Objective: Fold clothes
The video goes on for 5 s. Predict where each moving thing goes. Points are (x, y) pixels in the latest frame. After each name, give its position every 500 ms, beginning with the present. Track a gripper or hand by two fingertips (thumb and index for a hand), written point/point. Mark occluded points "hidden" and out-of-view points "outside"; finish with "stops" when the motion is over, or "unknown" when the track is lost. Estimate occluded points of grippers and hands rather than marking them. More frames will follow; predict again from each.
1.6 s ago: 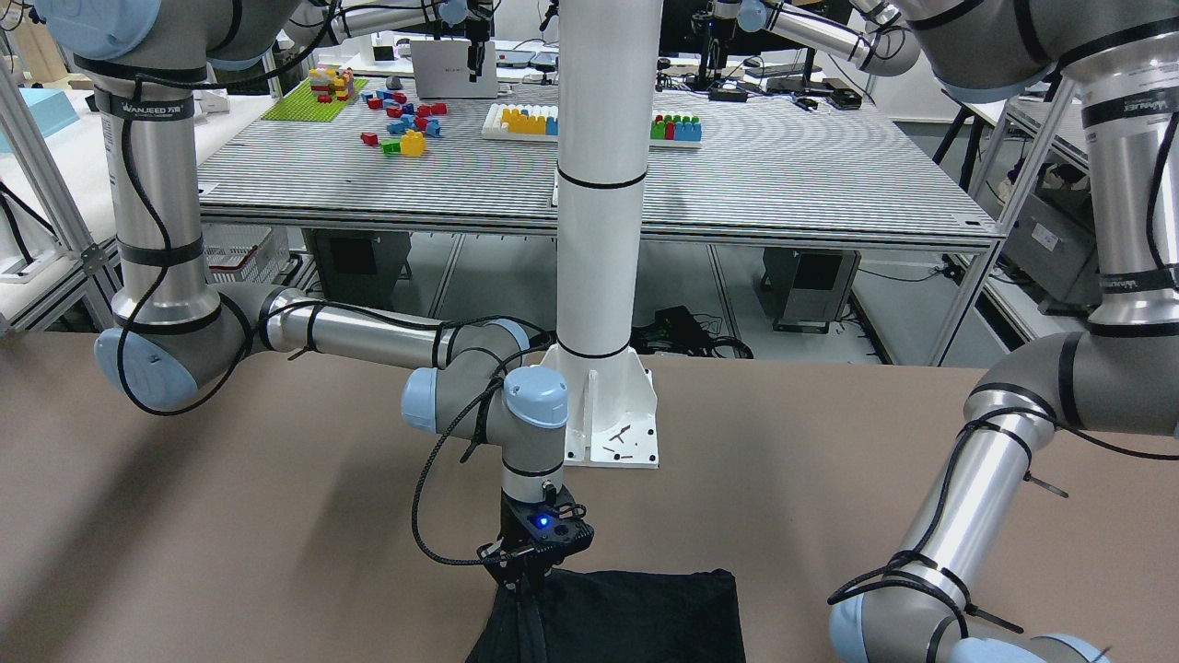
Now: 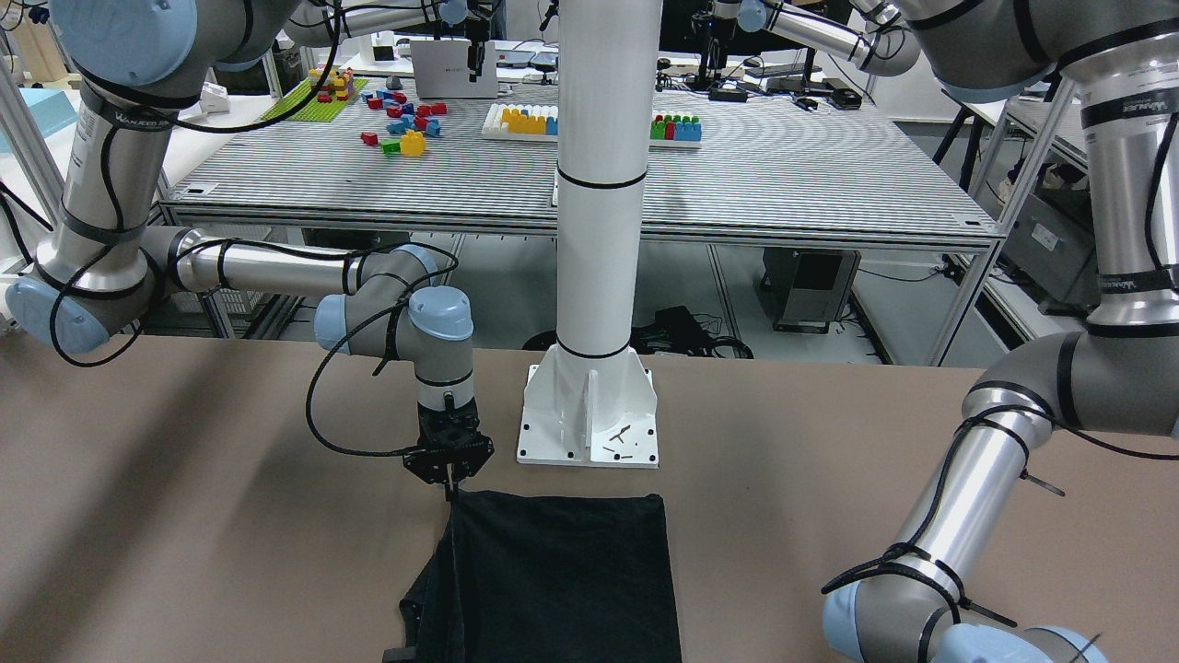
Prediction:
left gripper: (449, 501)/(451, 495) (432, 555)/(457, 550) (416, 609)/(464, 605) (413, 640)/(468, 634) (413, 648)/(464, 639) (410, 652)/(448, 638) (407, 656)/(431, 637) outside outside outside outside
human hand: outside outside outside outside outside outside (383, 63)/(392, 61) (415, 80)/(425, 78) (447, 97)/(457, 95) (473, 109)/(484, 108) (472, 104)/(483, 102)

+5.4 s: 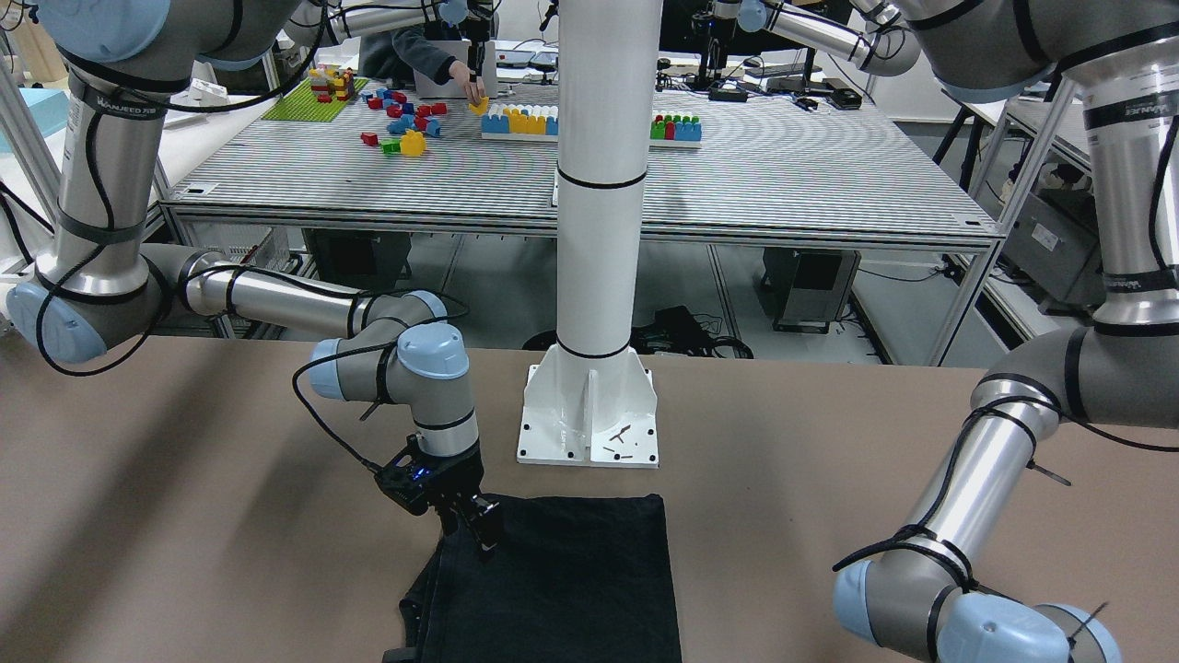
left gripper: (486, 549)/(453, 534) (486, 524)/(466, 512) (483, 517)/(470, 508) (479, 515)/(473, 508) (481, 507)/(477, 502) (486, 497)/(482, 493) (487, 490)/(483, 486) stops
right gripper: outside outside outside outside outside outside outside outside (668, 526)/(700, 532) (663, 510)/(683, 518) (660, 496)/(670, 504)
human hand: (472, 99)/(483, 98) (484, 110)/(497, 110) (464, 84)/(476, 83) (437, 49)/(448, 47) (419, 48)/(429, 48) (407, 64)/(416, 66) (406, 65)/(414, 67) (416, 51)/(424, 51) (424, 39)/(433, 37) outside outside

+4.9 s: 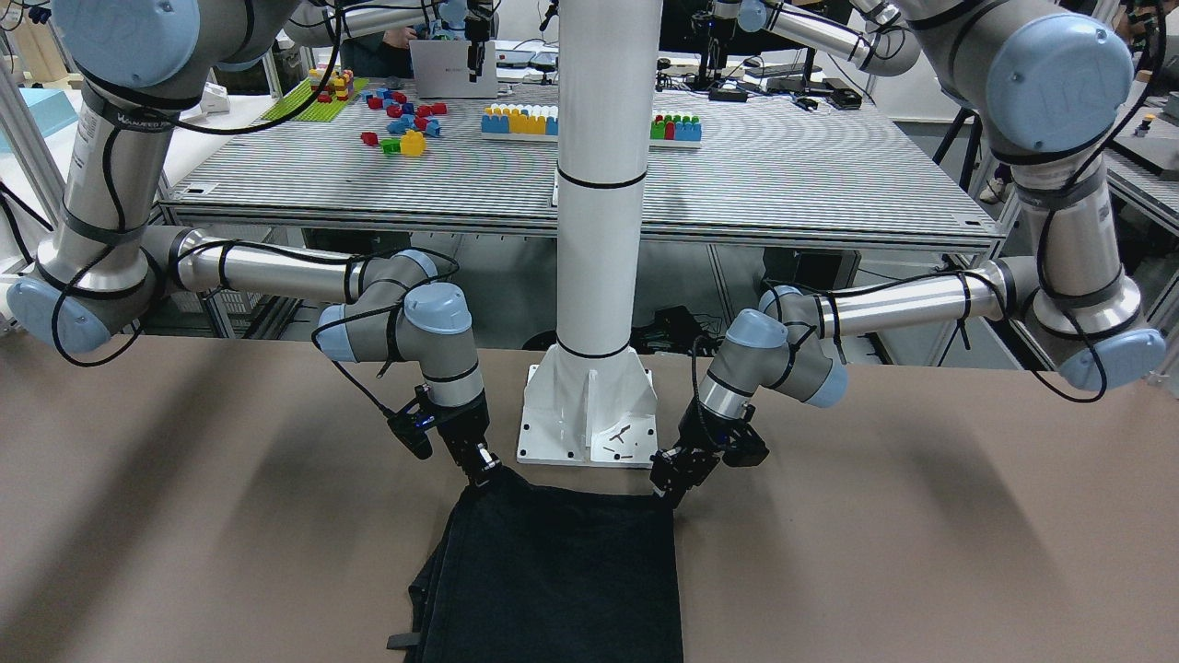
black shirt: (551, 578) (552, 577) (554, 586) (556, 604) hidden hidden hidden hidden hidden hidden hidden
left gripper: (486, 483)/(483, 479) (486, 483)/(483, 479) (479, 510)/(475, 506) (467, 558)/(461, 553) outside outside outside outside outside outside outside
right gripper: (660, 497)/(670, 506) (662, 492)/(668, 497) (671, 517)/(675, 521) (684, 566)/(690, 569) outside outside outside outside outside outside outside

